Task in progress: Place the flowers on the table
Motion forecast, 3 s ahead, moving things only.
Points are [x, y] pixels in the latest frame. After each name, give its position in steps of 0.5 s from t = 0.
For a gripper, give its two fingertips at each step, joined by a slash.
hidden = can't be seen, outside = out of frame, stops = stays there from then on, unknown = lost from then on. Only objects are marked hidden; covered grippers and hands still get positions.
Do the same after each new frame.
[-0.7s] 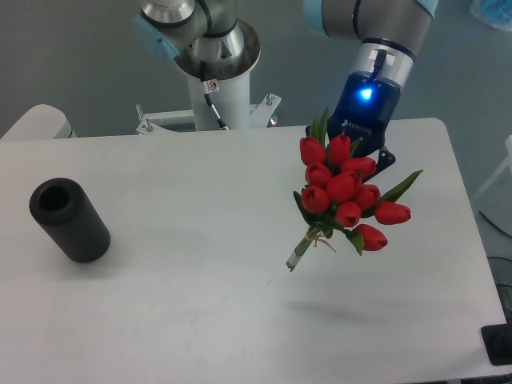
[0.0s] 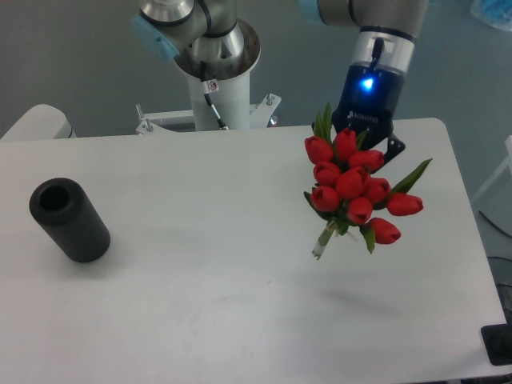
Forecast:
red tulip bouquet: [354, 186] [339, 178] [327, 205] [315, 231] [312, 246] [311, 254] [311, 254]
gripper: [347, 197]/[334, 194] [347, 178]/[335, 176] [333, 201]/[327, 196] [320, 221]/[315, 215] [350, 242]/[319, 215] [420, 243]/[372, 225] [501, 184]/[448, 170]

